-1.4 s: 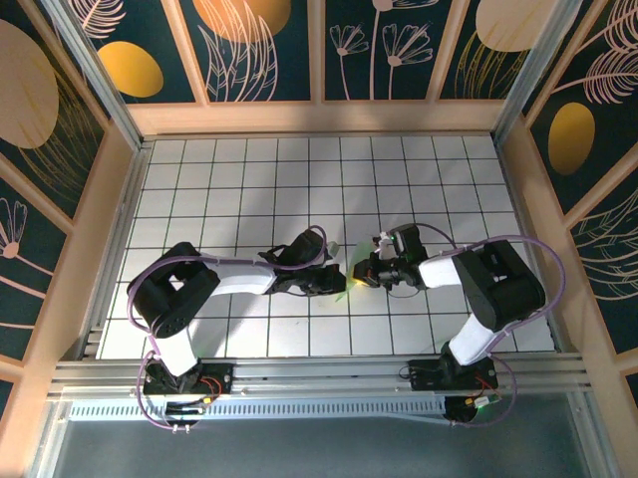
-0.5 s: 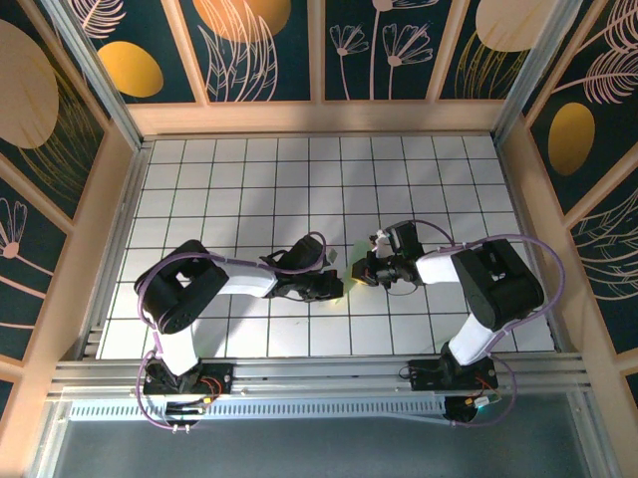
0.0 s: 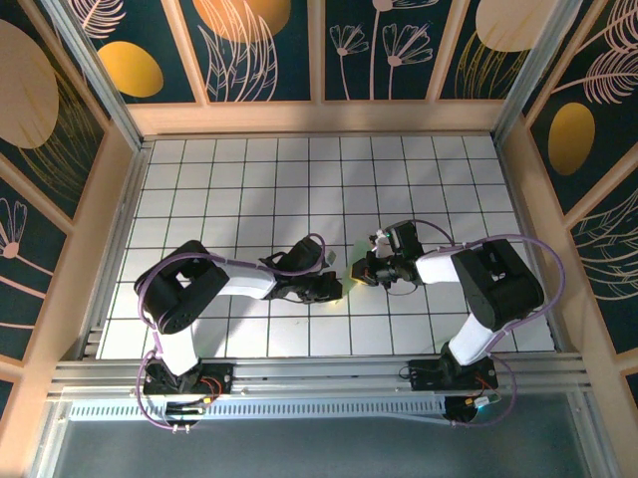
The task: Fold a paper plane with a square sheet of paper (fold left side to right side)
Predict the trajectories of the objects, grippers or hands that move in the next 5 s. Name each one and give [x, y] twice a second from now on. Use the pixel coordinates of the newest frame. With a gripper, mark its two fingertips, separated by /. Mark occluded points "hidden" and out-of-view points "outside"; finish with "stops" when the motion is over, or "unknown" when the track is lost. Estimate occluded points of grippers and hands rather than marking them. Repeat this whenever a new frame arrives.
robot's left gripper: [341, 296]/[341, 296] [333, 298]/[333, 298] [347, 287]/[347, 287] [348, 291]/[348, 291] [346, 294]/[346, 294] [333, 306]/[333, 306] [335, 295]/[335, 295] [341, 294]/[342, 294] [341, 293]/[341, 293] [341, 293]/[341, 293] [354, 279]/[354, 279]
robot's right gripper: [350, 277]/[350, 277] [350, 277]/[350, 277] [349, 277]/[349, 277] [349, 277]/[349, 277] [348, 276]/[349, 276] [348, 276]/[348, 276] [348, 276]/[348, 276] [347, 275]/[347, 275] [354, 257]/[354, 257] [355, 263]/[355, 264] [354, 263]/[355, 264]

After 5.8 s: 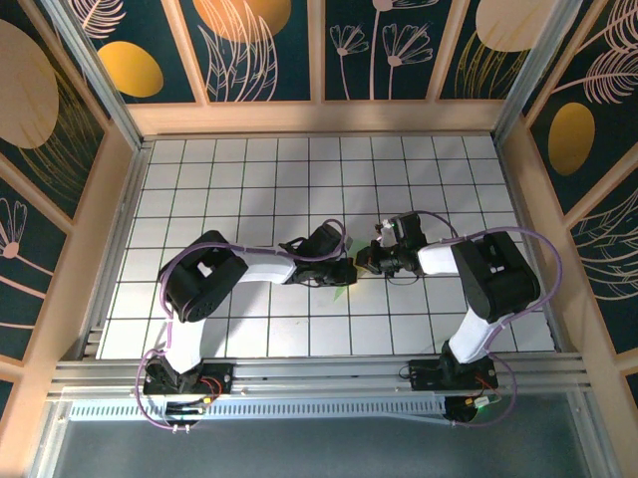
green paper plane: [355, 266] [356, 265] [358, 261] [358, 261] [358, 261] [357, 256] [357, 252] [344, 239] [328, 251] stops
robot's left gripper: [354, 279]/[354, 279] [335, 301]/[335, 301] [314, 279]/[314, 279] [274, 249]/[286, 246] [257, 254]/[272, 251] [256, 255]/[272, 252] [252, 246]/[271, 242] [251, 236]/[271, 228] [249, 236]/[270, 227] [249, 238]/[270, 229] [256, 244]/[278, 234]
robot's right gripper: [355, 264]/[355, 264] [354, 263]/[354, 264] [354, 237]/[368, 242] [345, 244]/[366, 251] [351, 253]/[367, 259] [358, 257]/[366, 260] [368, 248]/[368, 248] [356, 235]/[356, 235] [335, 246]/[335, 247] [333, 248]/[336, 249] [334, 244]/[342, 247]

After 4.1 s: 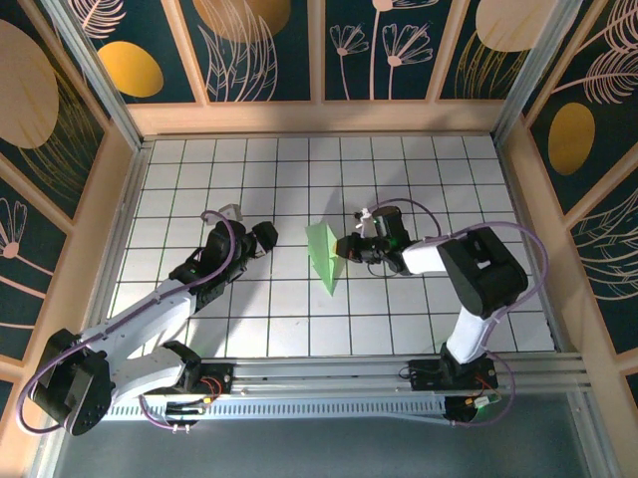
robot's left gripper: [249, 237]/[269, 227] [250, 239]/[271, 230] [259, 245]/[281, 235] [269, 242]/[288, 232] [286, 237]/[300, 229] [296, 245]/[309, 237] [306, 245]/[315, 239] [313, 245]/[321, 240] stops
robot's right gripper: [334, 249]/[334, 249] [333, 247]/[336, 248] [335, 243]/[344, 246] [343, 228]/[364, 232] [332, 243]/[356, 247] [324, 255]/[347, 259] [322, 257]/[341, 260] stops

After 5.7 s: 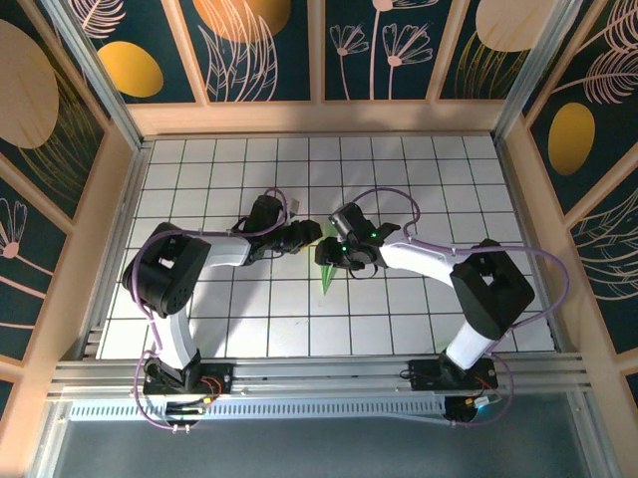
robot's left gripper: [314, 240]/[322, 234] [294, 231]/[304, 224] [293, 232]/[303, 224] [292, 233]/[303, 226] [292, 234]/[303, 226] stops

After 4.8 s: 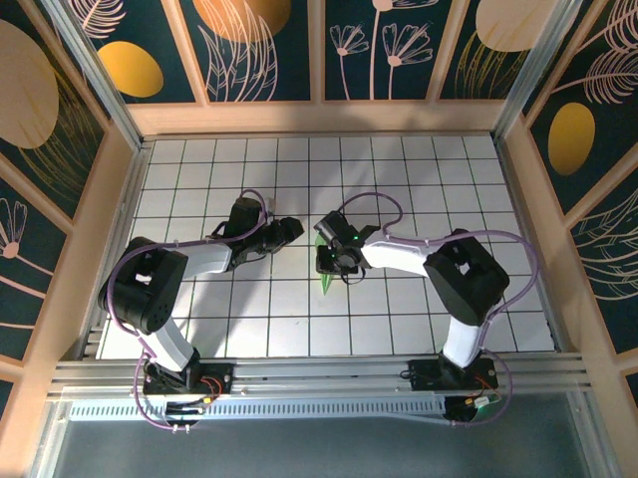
green paper plane: [326, 254] [326, 254] [326, 253] [330, 237] [342, 196] stops
robot's left gripper: [292, 237]/[302, 230] [292, 238]/[302, 231] [291, 239]/[302, 232] [278, 232]/[292, 225] [241, 238]/[262, 231] [223, 244]/[251, 235] stops
robot's right gripper: [322, 267]/[330, 267] [323, 268]/[327, 268] [327, 269]/[329, 269] [330, 253]/[330, 253] [344, 206]/[344, 206] [343, 211]/[343, 211] [347, 211]/[347, 211] [345, 212]/[348, 212] [339, 212]/[352, 211] stops

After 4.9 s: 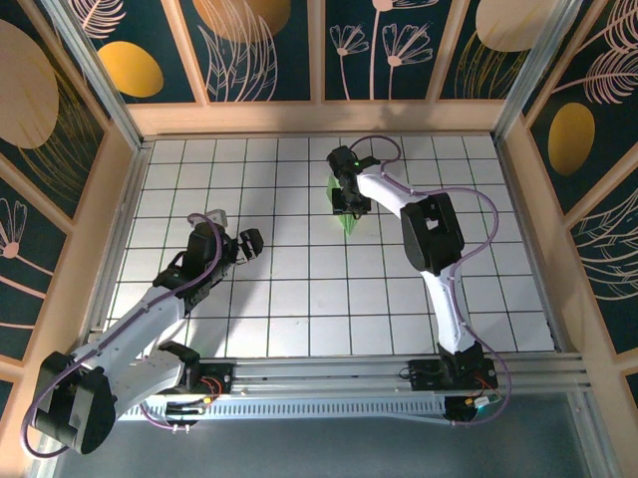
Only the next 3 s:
robot's left gripper: [226, 244]/[254, 235] [223, 236]/[255, 225] [181, 226]/[210, 207] [150, 229]/[184, 211] [157, 228]/[192, 215] [169, 220]/[205, 213] [170, 222]/[206, 216]
robot's right gripper: [341, 212]/[355, 212] [343, 205]/[361, 205] [394, 199]/[430, 205] [453, 228]/[485, 245] [446, 218]/[478, 228] [433, 224]/[465, 229] [433, 212]/[467, 218]

